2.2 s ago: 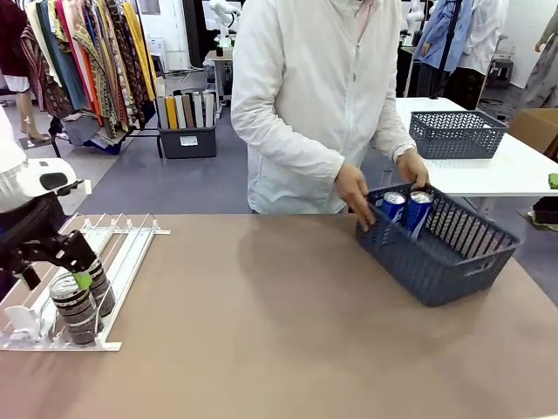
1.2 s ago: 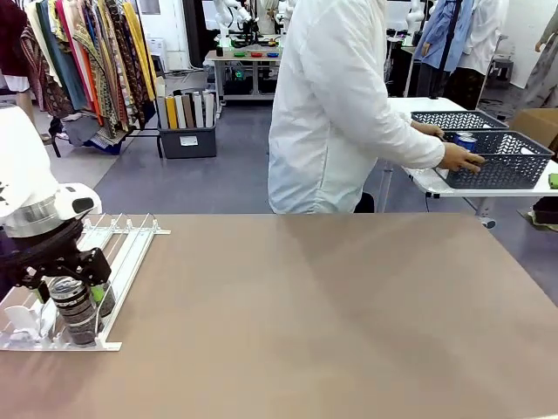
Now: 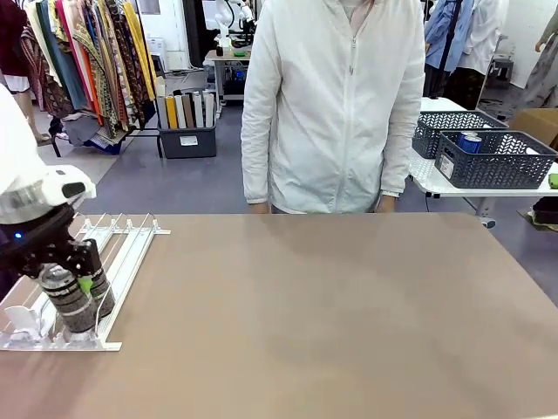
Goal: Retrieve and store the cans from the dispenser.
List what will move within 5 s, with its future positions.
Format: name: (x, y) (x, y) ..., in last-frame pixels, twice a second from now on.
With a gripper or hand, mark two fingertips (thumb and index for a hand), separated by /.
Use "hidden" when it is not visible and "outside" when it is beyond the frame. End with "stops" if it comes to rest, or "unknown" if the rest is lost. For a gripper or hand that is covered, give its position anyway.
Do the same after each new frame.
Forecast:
dark gray perforated basket: (457, 134) (457, 134) (457, 134) (457, 134) (457, 134) (457, 111) (488, 96) (476, 174) (456, 237) (459, 255) (460, 262)
black Pepsi can: (68, 299) (45, 268) (28, 244) (37, 244) (198, 242) (266, 268) (282, 284) stops
black Pepsi can: (92, 285) (83, 299) (76, 310) stops
human hand on the left: (268, 218)/(261, 229) outside outside (384, 194)/(383, 208) (426, 133)/(432, 144) (434, 106)/(442, 115) (449, 102)/(458, 115) (417, 149)/(422, 166) (386, 183)/(387, 202) (380, 193)/(380, 212) (324, 204)/(320, 217)
human hand on the right: (377, 213)/(383, 222) (381, 212)/(387, 221) (383, 210)/(389, 218) (381, 199)/(386, 209) outside (402, 88)/(411, 88) (428, 87)/(438, 85) (445, 139)/(459, 137) (446, 180)/(464, 179) (448, 189)/(467, 189) (408, 201)/(419, 205)
robot's left gripper: (82, 282)/(48, 282) (42, 233)/(3, 229) (34, 231)/outside (50, 227)/(13, 222) (236, 229)/(208, 221) (293, 275)/(268, 266) (297, 279)/(271, 270) (300, 285)/(271, 273) (307, 268)/(269, 252) (279, 209)/(237, 197) (73, 165)/(35, 192)

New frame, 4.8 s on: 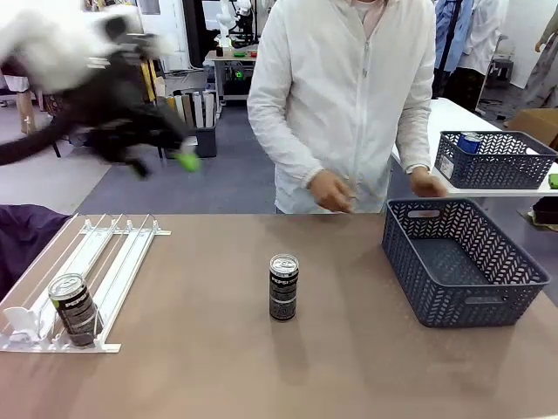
black Pepsi can: (283, 287) (283, 287) (283, 287) (283, 287) (283, 287) (400, 229) (448, 211) (450, 222) (452, 232) stops
human hand on the left: (354, 195)/(351, 210) (279, 217)/(273, 227) (278, 217)/(272, 227) (290, 236)/(273, 245) (302, 255)/(274, 264) (414, 199)/(405, 218) (420, 184)/(417, 205) (355, 197)/(350, 213) (290, 210)/(283, 222) (278, 215)/(270, 225) (279, 217)/(271, 227)
human hand on the right: (429, 194)/(443, 196) (378, 211)/(384, 220) (379, 211)/(385, 220) (377, 211)/(383, 220) (374, 211)/(380, 219) (370, 209)/(376, 217) (369, 209)/(376, 217) (370, 210)/(377, 218) (371, 212)/(378, 220) (373, 211)/(380, 219) (376, 210)/(383, 217)
robot's left gripper: (164, 163)/(123, 175) (8, 184)/outside (10, 178)/(0, 223) (9, 180)/outside (15, 189)/outside (83, 236)/(32, 244) (78, 246)/(26, 243) (79, 263)/(27, 261) (92, 297)/(44, 298) (100, 302)/(54, 303) (95, 302)/(59, 303)

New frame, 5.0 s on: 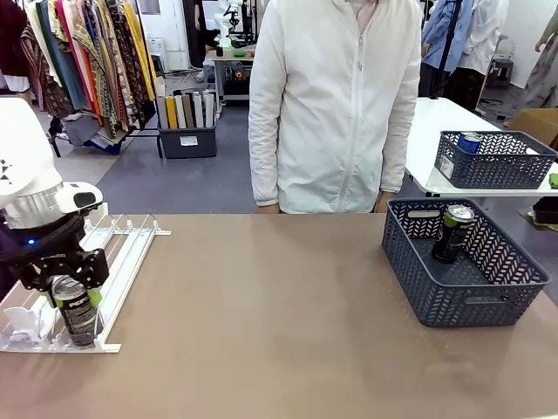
black Pepsi can: (76, 310) (63, 291) (51, 271) (40, 229) (45, 235) (63, 227) (199, 255) (273, 284) stops
human hand on the left: (279, 217)/(271, 227) (267, 216)/(260, 226) (255, 214)/(248, 224) (243, 217)/(236, 228) (243, 221)/(235, 231) (249, 222)/(242, 232) outside outside outside outside (282, 201)/(277, 209)
human hand on the right: (376, 210)/(383, 217) (370, 211)/(377, 219) (364, 211)/(371, 220) (334, 212)/(343, 221) (344, 211)/(354, 220) stops
robot's left gripper: (95, 302)/(59, 303) (89, 303)/(58, 304) (62, 255)/(28, 253) (35, 218)/(3, 222) (46, 222)/(13, 224) (92, 216)/(62, 213) (234, 255)/(209, 245) (286, 282)/(263, 273) (285, 277)/(260, 269) (290, 274)/(257, 263) (286, 236)/(246, 226)

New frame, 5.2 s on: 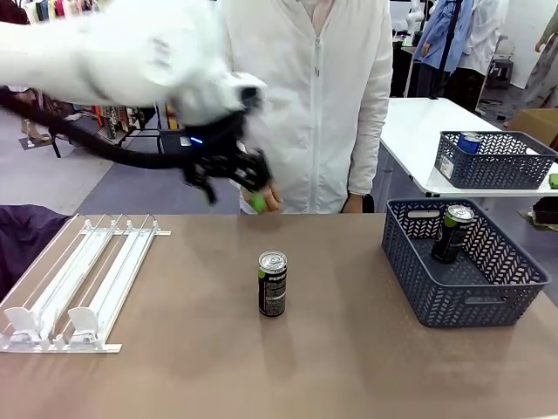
dark gray perforated basket: (460, 262) (460, 262) (460, 262) (460, 262) (460, 262) (460, 262) (460, 262) (462, 236) (466, 173) (466, 110) (453, 112)
black Pepsi can: (452, 234) (452, 234) (452, 234) (452, 234) (452, 234) (452, 234) (452, 234) (450, 212) (445, 158) (444, 105) (436, 112)
black Pepsi can: (272, 284) (323, 248) (380, 229) (421, 233) (422, 234) (422, 234) (422, 234) (424, 213) (429, 160) (436, 105) (432, 107)
human hand on the left: (282, 201)/(277, 209) (330, 199)/(323, 215) (386, 201)/(385, 220) (394, 194)/(397, 207) (313, 189)/(306, 200) (274, 212)/(267, 221) (327, 204)/(321, 222) (397, 181)/(395, 208) (410, 144)/(419, 161) (430, 103)/(444, 111) (437, 106)/(447, 114)
human hand on the right: (343, 211)/(352, 220) (352, 207)/(360, 216) (358, 204)/(365, 214) outside (375, 211)/(382, 219) (382, 205)/(390, 213) (421, 200)/(435, 205) (452, 184)/(470, 187) (427, 135)/(440, 137) (409, 88)/(418, 88) outside
robot's left gripper: (251, 204)/(209, 200) (59, 163)/(42, 191) (28, 203)/(34, 233) (9, 192)/(13, 225) stops

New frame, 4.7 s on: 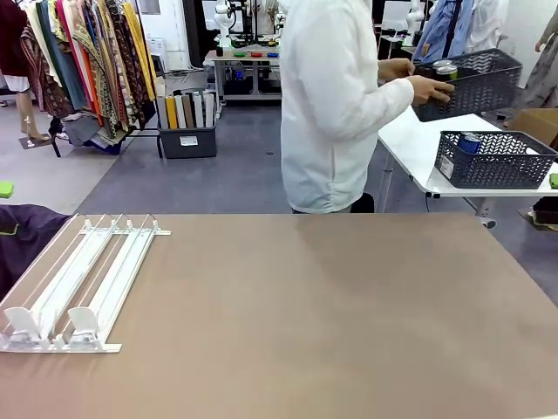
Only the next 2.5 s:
dark gray perforated basket: (465, 85) (446, 130) (456, 133) stops
black Pepsi can: (446, 86) (430, 129) (440, 130) stops
black Pepsi can: (441, 81) (426, 125) (437, 127) stops
human hand on the left: (442, 83)/(454, 89) (433, 121)/(442, 130) (395, 153)/(393, 166) (246, 209)/(239, 219) (227, 221)/(220, 230) outside
human hand on the right: (405, 71)/(414, 70) outside (388, 135)/(397, 140) (350, 196)/(360, 201) (327, 211)/(336, 219) (331, 213)/(338, 221)

